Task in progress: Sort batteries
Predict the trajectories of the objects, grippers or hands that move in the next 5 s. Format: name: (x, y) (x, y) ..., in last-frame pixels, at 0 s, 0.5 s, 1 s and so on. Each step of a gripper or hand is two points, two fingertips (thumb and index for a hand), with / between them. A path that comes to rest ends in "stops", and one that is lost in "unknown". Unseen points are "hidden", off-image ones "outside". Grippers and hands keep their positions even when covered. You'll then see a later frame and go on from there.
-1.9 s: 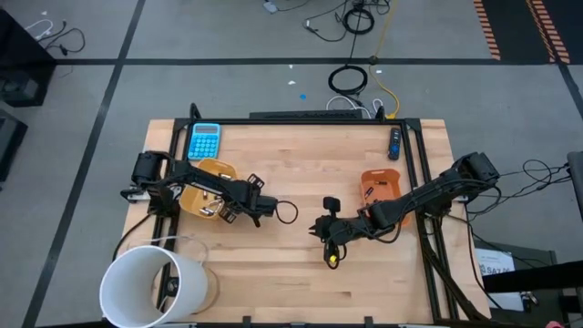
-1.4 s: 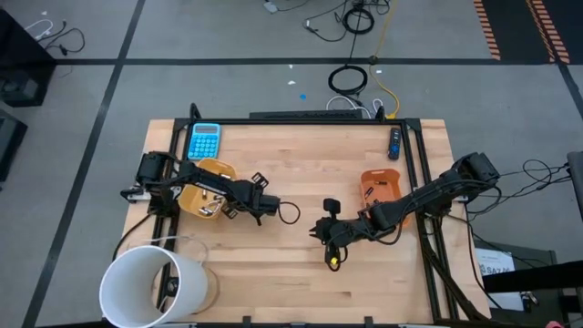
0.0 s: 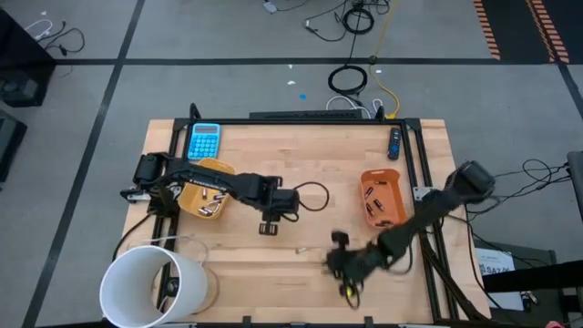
silver battery: (302, 250) (309, 272) (307, 259) (309, 248) hidden hidden hidden hidden hidden hidden hidden
robot's left gripper: (279, 203)/(279, 211) (287, 231)/(287, 239) (293, 232)/(292, 247) (303, 233)/(303, 249) (309, 234)/(309, 250) (305, 231)/(305, 238) (302, 226)/(302, 227) (248, 211)/(249, 213) (222, 198)/(223, 201) (215, 192)/(219, 200) (218, 181)/(223, 189)
robot's right gripper: (319, 264)/(319, 258) (311, 280)/(311, 276) (307, 271)/(308, 267) (321, 262)/(322, 257) (320, 263)/(321, 258) (320, 264)/(321, 260) (321, 264)/(322, 260) (323, 263)/(324, 258) (321, 264)/(322, 259) (320, 266)/(321, 261) (319, 272)/(320, 267)

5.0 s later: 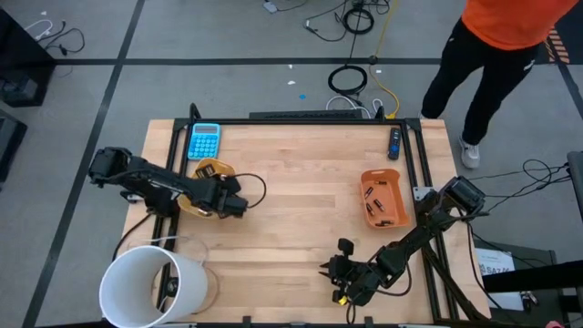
yellow tray: (208, 188) (218, 190) (227, 193) (229, 194) (229, 194) (227, 194) (225, 194) (226, 192) (228, 189) stops
robot's left gripper: (218, 181)/(223, 189) (223, 194)/(224, 203) (236, 199)/(237, 208) (233, 193)/(235, 202) (246, 203)/(249, 212) (247, 207)/(251, 216) (253, 194)/(258, 201) (258, 179)/(263, 186) (257, 177)/(261, 185) (241, 188)/(245, 198) (249, 184)/(253, 194)
robot's right gripper: (319, 272)/(320, 267) (319, 272)/(319, 267) (317, 271)/(318, 266) (321, 257)/(321, 252) (329, 229)/(330, 224) (337, 229)/(339, 224) (335, 228)/(336, 223) (335, 227)/(336, 223) (331, 226)/(333, 221) (321, 235)/(322, 230) (322, 234)/(323, 229)

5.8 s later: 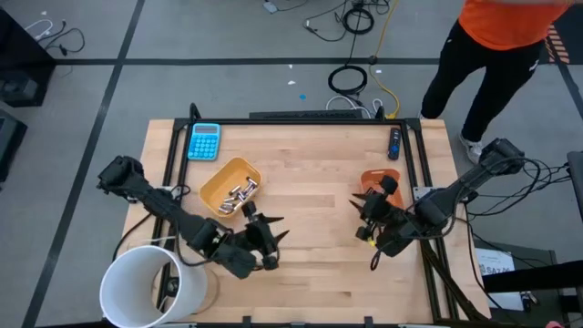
human hand: outside outside outside outside (524, 26)/(516, 29) (536, 32)/(529, 37) (557, 43)/(550, 50) (577, 54)/(571, 63) outside outside outside
robot's left gripper: (284, 216)/(289, 229) (273, 216)/(278, 227) (255, 211)/(259, 222) (244, 208)/(246, 219) (242, 218)/(242, 229) (242, 218)/(242, 229) (239, 216)/(239, 227) (232, 208)/(233, 219) (232, 207)/(233, 218) (229, 197)/(230, 207) (224, 182)/(225, 192)
robot's right gripper: (351, 200)/(354, 195) (351, 203)/(351, 202) (357, 196)/(357, 196) (364, 191)/(364, 191) (370, 182)/(370, 182) (372, 176)/(372, 176) (371, 177)/(371, 177) (371, 177)/(371, 177) (373, 175)/(373, 175) stops

